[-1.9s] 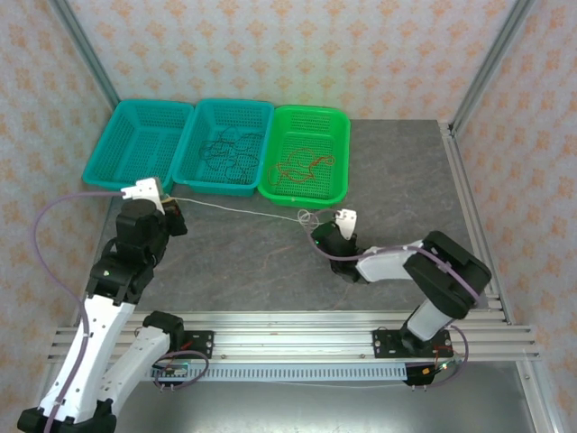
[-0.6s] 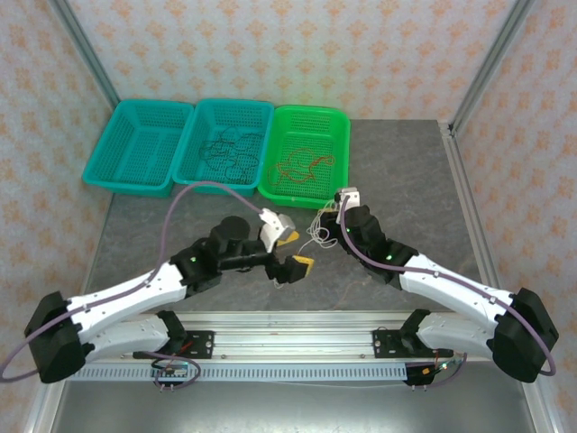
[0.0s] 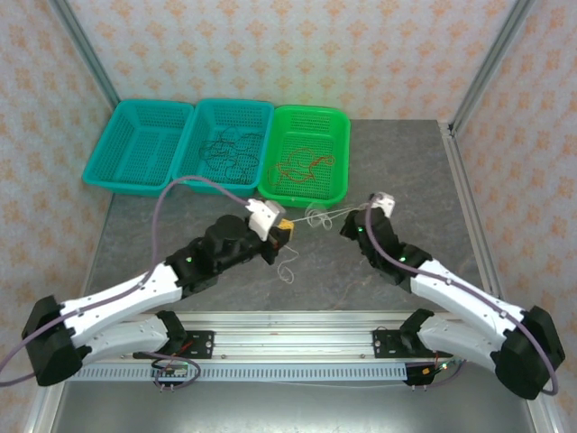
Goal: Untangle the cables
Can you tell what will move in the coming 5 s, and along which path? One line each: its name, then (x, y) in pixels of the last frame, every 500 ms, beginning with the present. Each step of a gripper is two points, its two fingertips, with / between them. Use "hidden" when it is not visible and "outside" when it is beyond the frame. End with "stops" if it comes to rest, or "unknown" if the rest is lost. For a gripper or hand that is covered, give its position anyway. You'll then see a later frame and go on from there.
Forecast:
white cable: (299, 236) (294, 238) (234, 227) (237, 160) (204, 156) (172, 153) (157, 152) stops
white cable: (325, 216) (389, 245) (407, 255) (386, 242) (382, 238) (378, 235) (364, 233) (319, 228) (301, 228) (314, 225) (311, 226)
white cable: (327, 216) (391, 245) (408, 255) (387, 242) (383, 239) (380, 236) (367, 234) (324, 228) (308, 228) (320, 225) (316, 226)
robot's left gripper: (292, 224)/(292, 224) (250, 215)/(251, 215) (228, 207)/(228, 207) (203, 114)/(203, 114) (129, 37)/(130, 37) (123, 121)/(140, 114) (156, 106)/(173, 99) (267, 210)/(280, 220) (273, 239)/(287, 247) (270, 227)/(270, 227) (279, 228)/(292, 240)
robot's right gripper: (355, 211)/(356, 211) (433, 245)/(433, 245) (425, 246)/(425, 247) (396, 237)/(396, 238) (394, 229)/(394, 229) (391, 229)/(392, 229) (363, 227)/(364, 228) (319, 228)/(320, 228) (303, 229)/(304, 229) (318, 222)/(318, 222) (314, 226)/(314, 226)

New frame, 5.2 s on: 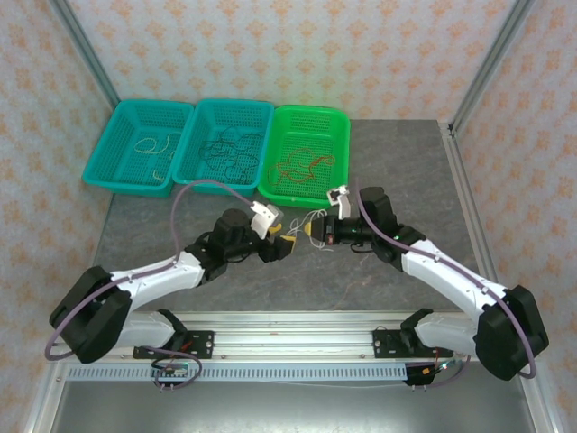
white cable: (307, 226) (296, 221) (284, 215) (272, 220) (238, 223) (234, 191) (186, 132) (141, 117) (144, 146) stops
white cable: (313, 226) (315, 222) (334, 217) (356, 227) (364, 235) (351, 229) (349, 228) (352, 230) (350, 228) (344, 215) (340, 200)
robot's left gripper: (282, 226)/(295, 239) (285, 223)/(285, 223) (247, 221)/(247, 221) (210, 222)/(210, 222) (222, 230)/(222, 230) (214, 171)/(214, 171) (151, 75)/(151, 75) (116, 100)/(126, 95) (125, 105)/(143, 88) (248, 155)/(267, 154) (307, 217)/(319, 236)
robot's right gripper: (307, 228)/(307, 228) (311, 229)/(312, 229) (382, 222)/(387, 224) (424, 254)/(427, 257) (380, 237)/(380, 237) (352, 226)/(352, 226) (352, 223)/(352, 223) (356, 228)/(356, 228) (356, 228)/(356, 228) (348, 214)/(348, 214) (348, 198)/(348, 198)

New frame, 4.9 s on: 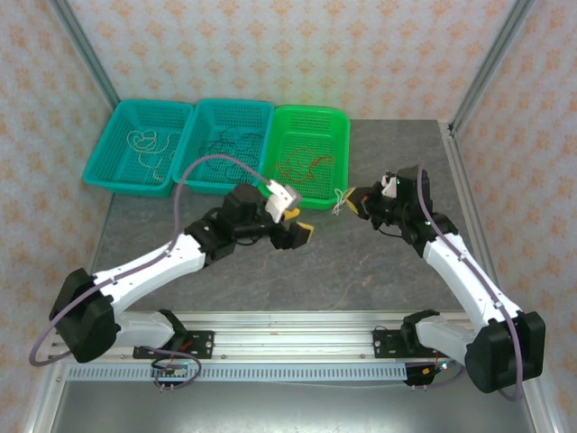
white cable: (340, 200) (343, 200) (344, 194) (346, 205) (348, 215) (331, 233) (303, 238) (263, 198) (240, 124) (170, 108) (150, 157)
robot's left gripper: (299, 212)/(313, 228) (323, 213)/(334, 233) (334, 203)/(338, 210) (329, 207)/(329, 207) (293, 218)/(293, 218) (260, 224)/(260, 224) (257, 221)/(257, 221) (260, 161)/(260, 161) (190, 56)/(190, 56) (132, 45)/(132, 45) (128, 131)/(148, 121)
robot's right gripper: (347, 198)/(347, 198) (351, 197)/(351, 197) (351, 194)/(351, 194) (373, 195)/(373, 195) (415, 222)/(416, 225) (426, 250)/(426, 250) (382, 251)/(384, 255) (390, 192)/(395, 211) (380, 188)/(385, 209) stops

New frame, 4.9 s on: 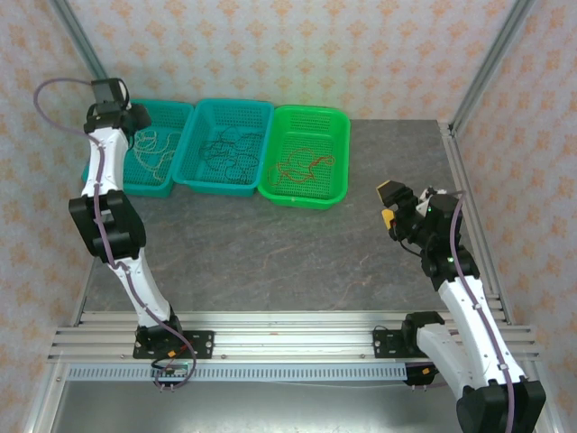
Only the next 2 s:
robot's left gripper: (130, 119)/(140, 115) (112, 127)/(143, 109) (167, 215)/(200, 211) (164, 220)/(195, 215) (174, 205)/(205, 202)
robot's right gripper: (380, 188)/(384, 210) (388, 195)/(399, 216) (404, 206)/(433, 222) (399, 203)/(429, 214) (401, 198)/(430, 210)

